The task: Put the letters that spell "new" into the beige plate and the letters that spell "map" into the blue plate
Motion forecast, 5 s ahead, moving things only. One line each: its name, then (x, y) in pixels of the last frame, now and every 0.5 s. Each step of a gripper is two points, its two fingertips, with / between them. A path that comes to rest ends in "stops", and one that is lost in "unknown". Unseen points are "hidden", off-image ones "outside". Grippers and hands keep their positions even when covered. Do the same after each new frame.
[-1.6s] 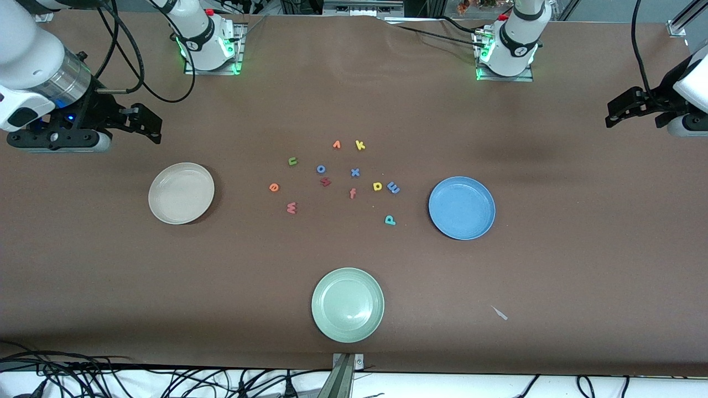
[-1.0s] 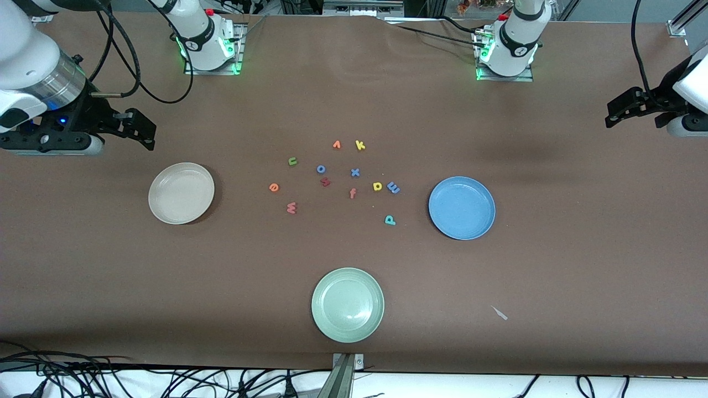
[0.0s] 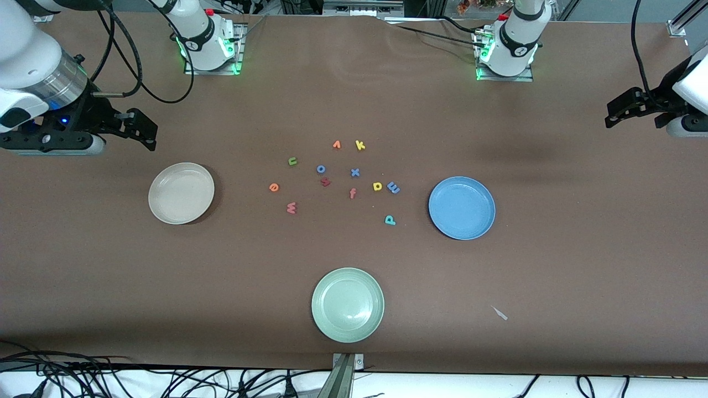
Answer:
robot's right gripper: (106, 146)/(152, 147) (105, 148)/(151, 149) (114, 149)/(158, 149) (143, 155)/(185, 152) (185, 183)/(220, 178) (248, 189)/(278, 186) (256, 185)/(284, 182) (262, 188)/(289, 183) (263, 190)/(285, 186) (269, 191)/(280, 189) (252, 195)/(261, 193)

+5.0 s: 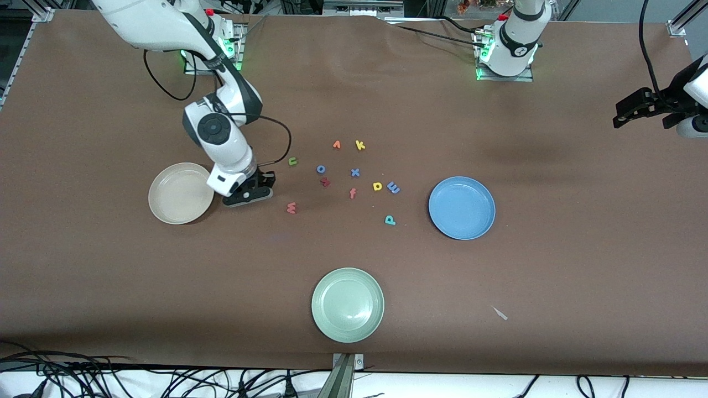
robot's left gripper: (614, 123)/(660, 124) (614, 123)/(660, 124) (614, 123)/(660, 124) (613, 125)/(659, 125) (571, 146)/(613, 149) (478, 170)/(514, 166) (419, 178)/(448, 165) (395, 190)/(418, 172) (388, 195)/(408, 178) (384, 192)/(402, 178) (387, 189)/(394, 184)
robot's right gripper: (253, 195)/(262, 193) (180, 200)/(191, 196) (174, 193)/(193, 186) (242, 195)/(263, 193) (280, 205)/(299, 205) (282, 209)/(301, 208) (283, 211)/(298, 210) (278, 215)/(286, 214) (223, 208)/(232, 206) (176, 177)/(185, 175) (217, 173)/(236, 170)

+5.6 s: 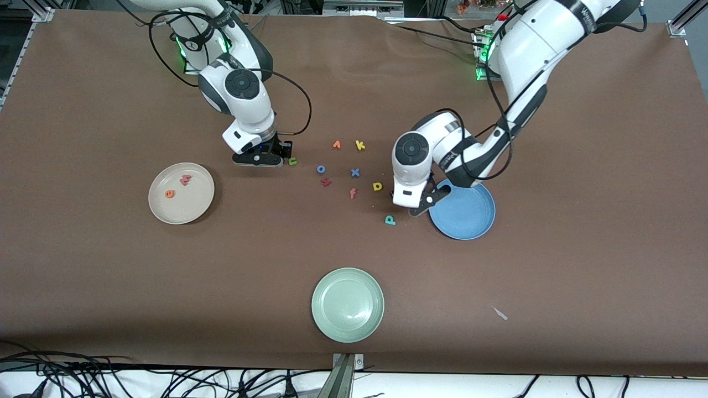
green letter n: (292, 161) (292, 161) (292, 161) (292, 161) (278, 168) (260, 176) hidden hidden (199, 193) stops
robot's left gripper: (408, 193)/(415, 188) (443, 195)/(451, 193) (442, 195)/(464, 194) (392, 193)/(422, 189) (367, 185)/(395, 182) (371, 187)/(395, 183) (366, 181)/(385, 178) (372, 183)/(382, 181) (374, 184)/(382, 182) (395, 189)/(403, 188) (443, 197)/(452, 196)
robot's right gripper: (263, 160)/(283, 161) (276, 157)/(296, 158) (281, 158)/(300, 159) (284, 158)/(302, 158) (289, 162)/(297, 162) (269, 174)/(276, 174) (218, 183)/(227, 182) (183, 185)/(192, 183) (172, 189)/(198, 182) (153, 188)/(188, 181) (117, 162)/(158, 155)

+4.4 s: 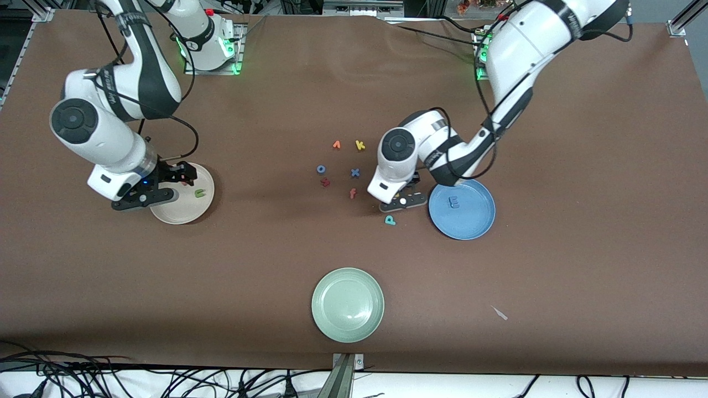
robot's left gripper: (391, 189)/(399, 187) (441, 197)/(450, 196) (434, 204)/(460, 198) (399, 214)/(422, 196) (383, 225)/(399, 203) (384, 228)/(397, 206) (382, 225)/(392, 207) (383, 221)/(388, 213) (385, 223)/(389, 216) (413, 218)/(419, 212) (449, 202)/(458, 198)
robot's right gripper: (155, 189)/(190, 182) (121, 165)/(161, 157) (97, 152)/(140, 146) (84, 151)/(128, 147) (78, 150)/(122, 146) (79, 150)/(123, 146) (67, 150)/(112, 147) stops

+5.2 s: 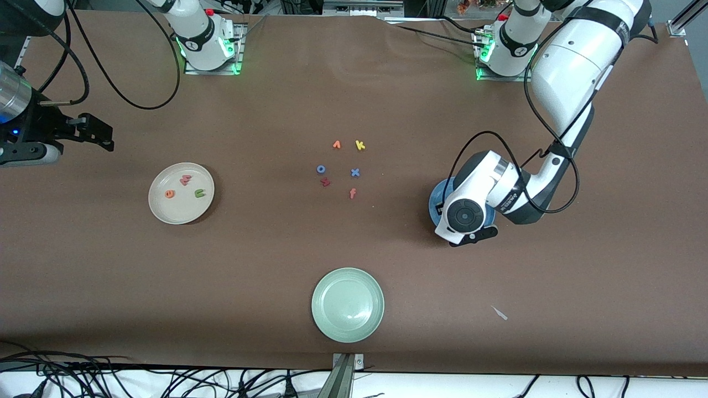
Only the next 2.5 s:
robot's left gripper: (452, 201)/(468, 196) (465, 209)/(495, 201) (508, 213)/(540, 207) (559, 202)/(593, 202) (606, 171)/(647, 173) (601, 154)/(644, 158)

